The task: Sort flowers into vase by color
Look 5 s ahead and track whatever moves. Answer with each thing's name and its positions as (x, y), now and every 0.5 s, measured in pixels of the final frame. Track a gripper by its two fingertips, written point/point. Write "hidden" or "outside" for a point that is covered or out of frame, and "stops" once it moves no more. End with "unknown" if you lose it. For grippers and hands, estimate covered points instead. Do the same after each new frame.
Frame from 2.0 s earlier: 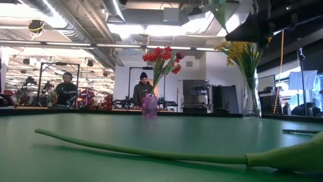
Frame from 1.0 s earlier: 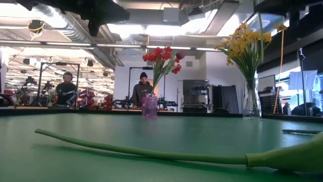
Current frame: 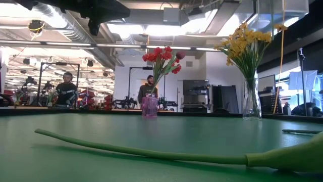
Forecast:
white and blue tulip: (273, 13) (267, 17) (260, 20) (251, 17) (247, 12) (246, 9) (245, 11) (245, 14) (245, 23) (246, 33) (247, 34)
robot's left gripper: (130, 14)/(130, 12) (130, 14)/(130, 12) (130, 14)/(130, 13) (130, 14)/(130, 13) (130, 16)/(130, 14) (130, 17)/(130, 15) (130, 17)/(130, 15) (130, 17)/(130, 16) (130, 17)/(130, 16) (129, 21)/(129, 20) (129, 21)/(129, 20)
robot's right gripper: outside (262, 9)/(262, 9) (261, 28)/(261, 28) (252, 30)/(252, 30) outside outside outside (245, 18)/(245, 18) (244, 32)/(244, 32) (245, 34)/(245, 34) (249, 26)/(249, 26)

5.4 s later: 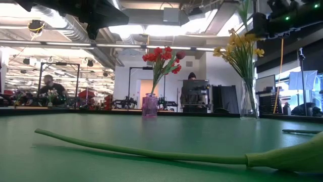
white and blue tulip: (247, 35) (246, 45) (250, 53) (255, 57) (257, 58) stops
robot's left gripper: (129, 21)/(129, 20) (129, 21)/(129, 20) (129, 21)/(129, 20) (129, 22)/(129, 21) (128, 23)/(129, 21) (129, 27)/(130, 25) (133, 42)/(133, 41) (134, 42)/(135, 41) (134, 42)/(135, 41) (134, 40)/(134, 39) (133, 36)/(133, 35)
robot's right gripper: (245, 35)/(245, 35) (248, 50)/(248, 50) (247, 54)/(249, 55) (246, 60)/(252, 62) (253, 45)/(259, 51) (267, 40)/(272, 49) (273, 36)/(277, 48) outside/(255, 12) outside outside/(303, 54) outside

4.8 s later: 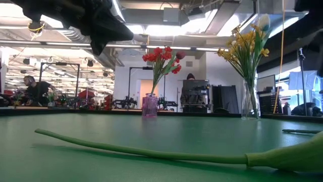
red flower bunch: (304, 132) (304, 132) (304, 132) (306, 131) (293, 111) (277, 86) (264, 70) (264, 85) (263, 87) (265, 87) (266, 89)
robot's left gripper: (133, 37)/(133, 35) (133, 37)/(133, 35) (133, 36)/(133, 34) (134, 36)/(134, 35) (134, 34)/(135, 33) outside (175, 14)/(176, 6) (187, 53)/(189, 45) (183, 60)/(184, 52) (183, 60)/(185, 52) (184, 55)/(185, 46)
robot's right gripper: outside outside outside outside outside (264, 76)/(263, 76) (219, 50)/(219, 50) (220, 74)/(220, 73) stops

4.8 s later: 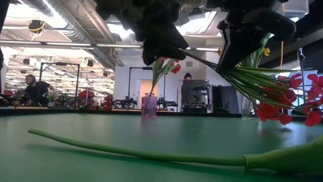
red flower bunch: (265, 87) (266, 91) (266, 91) (265, 90) (264, 89) (264, 89) (266, 88) (257, 78) (233, 62) hidden hidden
robot's left gripper: (184, 57)/(186, 48) (188, 51)/(190, 42) (189, 56)/(191, 49) (187, 57)/(189, 49) (187, 53)/(189, 44) (187, 57)/(189, 49) (187, 55)/(187, 54) (180, 52)/(180, 51) (166, 15)/(166, 15) outside outside
robot's right gripper: (219, 73)/(219, 73) (220, 74)/(220, 73) (220, 74)/(220, 73) (220, 74)/(220, 73) (219, 73)/(219, 72) (219, 73)/(219, 72) (219, 73)/(219, 72) (238, 60)/(236, 59) outside outside outside

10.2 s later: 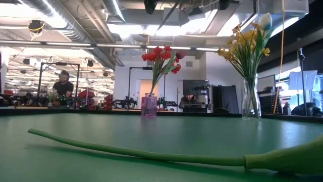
red flower bunch: (172, 10) hidden hidden hidden (149, 10) (154, 26) (157, 46) (158, 52) (160, 57) (160, 63) (159, 66)
robot's left gripper: outside outside outside outside (150, 11)/(150, 11) (155, 46)/(155, 46) (155, 64)/(155, 64) (156, 69)/(156, 69) (157, 75)/(157, 74) (152, 83)/(154, 81) (144, 74)/(148, 72)
robot's right gripper: outside outside outside outside outside outside/(217, 11) (211, 4)/(216, 17) (210, 6)/(215, 19) (210, 7)/(215, 19) stops

